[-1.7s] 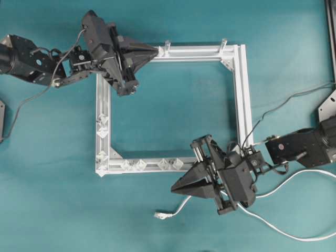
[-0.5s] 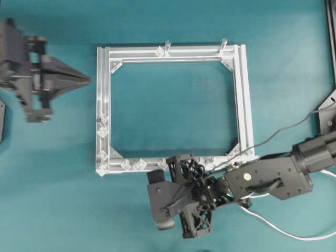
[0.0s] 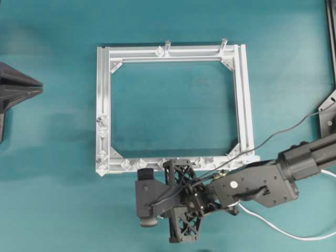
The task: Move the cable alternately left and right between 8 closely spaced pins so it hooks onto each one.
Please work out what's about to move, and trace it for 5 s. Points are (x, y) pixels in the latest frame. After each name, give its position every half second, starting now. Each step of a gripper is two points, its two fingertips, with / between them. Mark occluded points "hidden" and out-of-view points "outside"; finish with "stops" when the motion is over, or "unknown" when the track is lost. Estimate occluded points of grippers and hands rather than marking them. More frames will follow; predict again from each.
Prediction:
white cable: (262, 202) (262, 202) (262, 202) (262, 201) (264, 201) (269, 201) (278, 199) (289, 194) (289, 192) (287, 191) (287, 191)
robot's left gripper: (35, 79)/(36, 93) (28, 74)/(29, 88) (22, 74)/(24, 87) stops
robot's right gripper: (153, 212)/(153, 210) (157, 225)/(158, 204) (156, 230)/(158, 210) (157, 225)/(158, 217) (159, 223)/(160, 216) (171, 201)/(173, 195) (190, 183)/(194, 178) (242, 174)/(248, 171) (233, 179)/(238, 177) (225, 159)/(231, 158) (223, 160)/(229, 158)

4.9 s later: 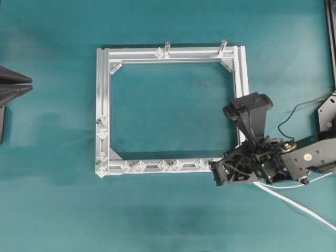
white cable: (287, 191) (286, 191) (286, 191) (284, 190) (277, 191) (270, 191) (269, 193) (268, 195) (268, 195) stops
robot's right gripper: (223, 159)/(229, 158) (223, 160)/(229, 158) (223, 159)/(229, 158) (220, 144)/(226, 143) (211, 116)/(216, 114) (181, 127)/(186, 124) (181, 152)/(187, 149) (180, 168)/(185, 165) (182, 170)/(188, 167) (182, 170)/(188, 167) (182, 186)/(188, 182)

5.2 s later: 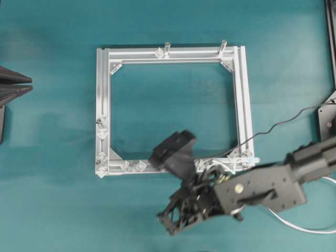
white cable: (264, 195) (261, 194) (260, 193) (259, 194) (259, 194) (259, 194) (259, 193) (255, 189) (249, 184) stops
robot's right gripper: (174, 201)/(179, 198) (157, 216)/(162, 211) (139, 184)/(145, 180) (139, 169)/(144, 165) (140, 166)/(145, 162) (140, 166)/(145, 162) (143, 165)/(148, 161) (143, 139)/(148, 135) (134, 107)/(139, 103) (109, 126)/(114, 122) (111, 156)/(116, 152)

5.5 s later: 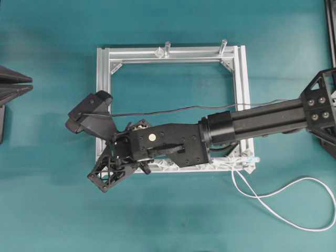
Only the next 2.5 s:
white cable: (248, 187) (248, 187) (244, 187) (232, 185) (222, 181) (217, 176)
robot's right gripper: (107, 162)/(112, 158) (106, 162)/(112, 158) (105, 173)/(110, 169) (74, 199)/(78, 194) (56, 166)/(61, 160) (61, 125)/(66, 120)

